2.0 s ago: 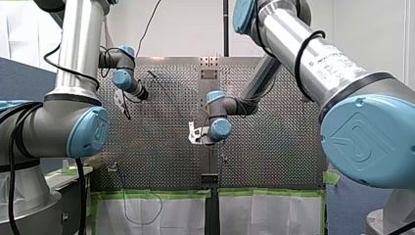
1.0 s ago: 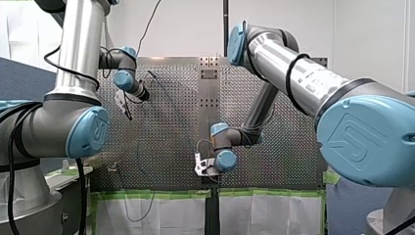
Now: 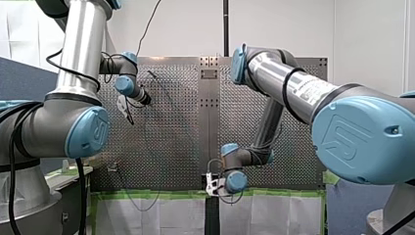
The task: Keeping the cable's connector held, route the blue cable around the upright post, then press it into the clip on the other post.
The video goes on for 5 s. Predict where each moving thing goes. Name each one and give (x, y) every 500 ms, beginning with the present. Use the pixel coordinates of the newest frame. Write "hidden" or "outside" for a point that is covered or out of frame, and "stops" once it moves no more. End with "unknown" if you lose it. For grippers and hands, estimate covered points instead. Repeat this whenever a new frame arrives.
thin blue cable: (159, 148) (161, 145) (162, 145) (163, 145) (164, 143) (164, 141) (165, 138) (166, 135) (166, 137) stops
robot's right gripper: (228, 189) (237, 192) (243, 196) (246, 203) (246, 193) (246, 181) (250, 169) (249, 153) (250, 165) (251, 174) (251, 174)

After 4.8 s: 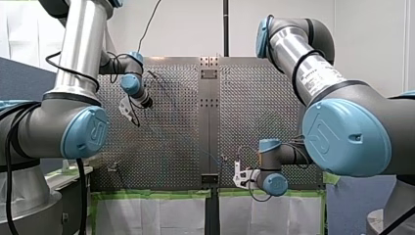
robot's left gripper: (150, 103) (149, 107) (145, 102) (141, 97) (141, 96) (144, 92) (142, 85) (139, 71) (139, 59) (143, 59) (149, 64)

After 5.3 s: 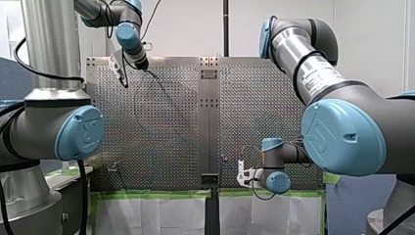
robot's left gripper: (145, 65) (142, 66) (139, 66) (149, 65) (166, 66) (182, 80) (180, 96) (175, 96) (174, 106) (172, 110) (171, 123)

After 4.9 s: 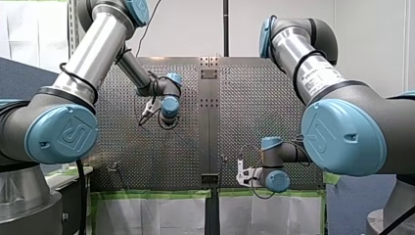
robot's left gripper: (171, 120) (172, 127) (177, 134) (189, 144) (198, 155) (206, 156) (214, 158) (219, 159) stops

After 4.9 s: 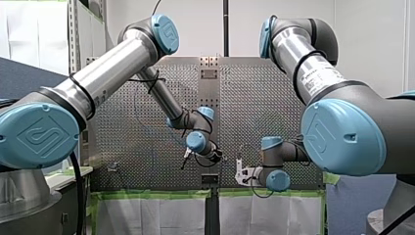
robot's left gripper: (220, 157) (219, 164) (218, 162) (215, 161) (213, 164) (212, 164) (211, 167) (215, 163) (214, 162) (211, 160) (206, 159)
robot's right gripper: (251, 173) (252, 170) (251, 166) (251, 167) (257, 166) (259, 164) (262, 163) (263, 168) (264, 164) (265, 159) (268, 157)

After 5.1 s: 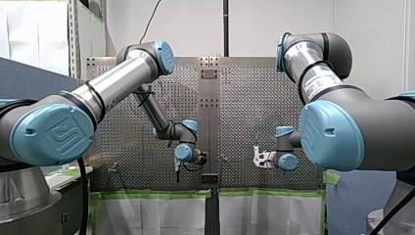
robot's left gripper: (206, 159) (206, 156) (206, 159) (207, 163) (213, 162) (221, 160) (221, 161) (215, 155) (211, 141) (204, 129) (197, 124)

